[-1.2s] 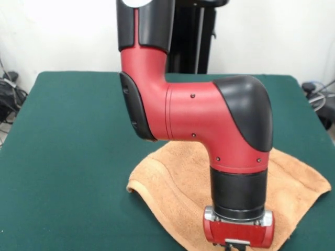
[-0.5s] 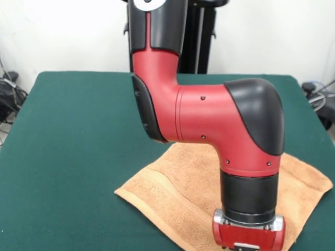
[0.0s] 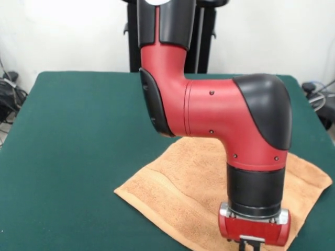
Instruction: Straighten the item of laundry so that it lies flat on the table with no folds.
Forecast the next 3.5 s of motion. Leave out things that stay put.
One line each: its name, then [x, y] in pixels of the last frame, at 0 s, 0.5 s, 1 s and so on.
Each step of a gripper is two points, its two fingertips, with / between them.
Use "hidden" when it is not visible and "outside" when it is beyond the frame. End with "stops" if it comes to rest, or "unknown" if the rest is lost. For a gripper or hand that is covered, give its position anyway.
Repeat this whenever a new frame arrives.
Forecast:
gripper: outside outside outside [252, 220]/[226, 216] [239, 180]/[213, 176] [204, 164]/[183, 159] [200, 132]/[180, 127] [189, 103]/[169, 98]

